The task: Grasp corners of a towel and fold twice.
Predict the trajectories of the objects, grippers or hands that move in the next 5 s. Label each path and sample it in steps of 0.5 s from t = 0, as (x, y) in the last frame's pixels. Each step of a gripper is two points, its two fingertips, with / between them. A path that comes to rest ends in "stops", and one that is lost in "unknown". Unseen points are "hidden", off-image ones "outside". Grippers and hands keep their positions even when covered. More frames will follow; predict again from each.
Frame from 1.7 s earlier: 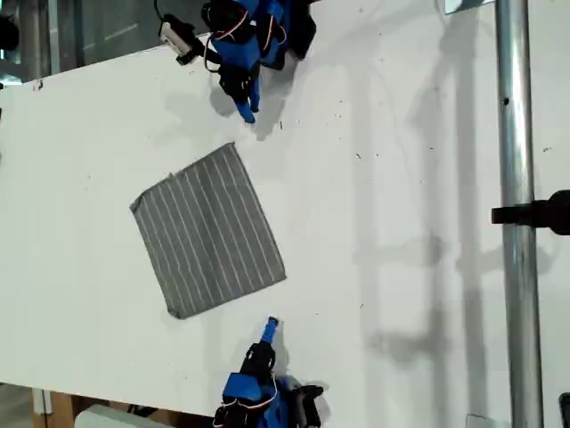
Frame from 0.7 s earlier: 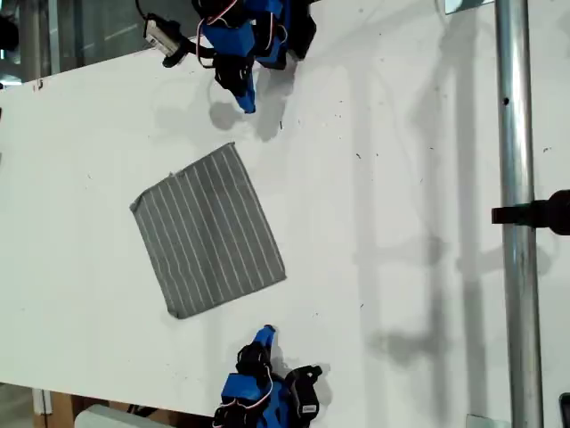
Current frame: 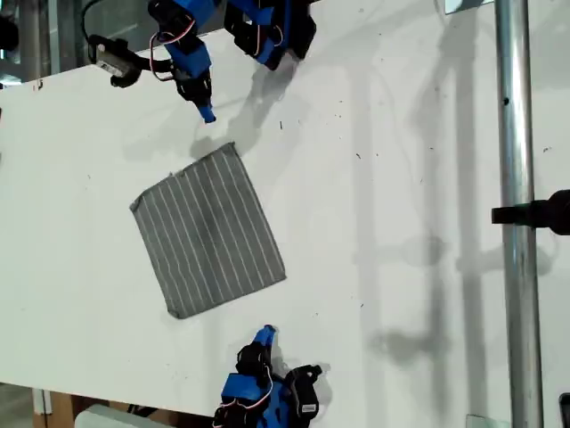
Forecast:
grey striped towel: (208, 232) (208, 232) (208, 232) (207, 230) (206, 228) (206, 229) (206, 230) (208, 228) (233, 220) (242, 221) (217, 230)
robot's left gripper: (270, 328)/(270, 328) (273, 327)/(270, 317) (273, 327)/(272, 324) (272, 327)/(271, 326) (244, 313)/(244, 312) (244, 283)/(261, 260) (258, 267)/(274, 245) (260, 269)/(261, 268) (281, 271)/(282, 271) (274, 275)/(274, 274) (210, 284)/(210, 284)
robot's right gripper: (209, 113)/(209, 105) (210, 131)/(202, 110) (221, 148)/(212, 130) (221, 155)/(220, 154) (222, 159)/(222, 158) (224, 161)/(224, 161) (221, 162)/(221, 162) (220, 162)/(220, 162) (240, 153)/(240, 153) (230, 158)/(230, 157) (166, 174)/(165, 174)

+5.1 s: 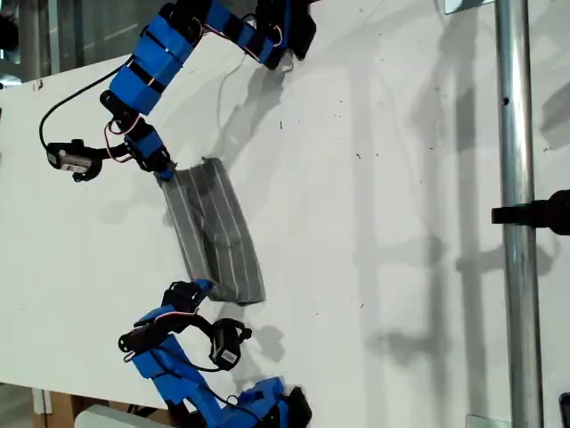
grey striped towel: (214, 231) (218, 227) (222, 223) (225, 219) (224, 218) (226, 215) (234, 196) (242, 178) (247, 169) (244, 184) (243, 185)
robot's left gripper: (209, 288)/(209, 287) (239, 294)/(239, 294) (257, 290)/(259, 283) (251, 310)/(255, 288) (255, 336)/(256, 311) (277, 342)/(277, 324) (283, 340)/(282, 326) (286, 334)/(286, 325) (293, 328)/(293, 323) stops
robot's right gripper: (165, 174)/(165, 174) (206, 171)/(206, 170) (216, 166)/(216, 166) (203, 151)/(196, 127) (184, 131)/(181, 103) (201, 148)/(195, 122) (215, 170)/(215, 170) (228, 99)/(228, 98) (224, 142)/(224, 142) (219, 191)/(220, 186) (168, 188)/(169, 185)

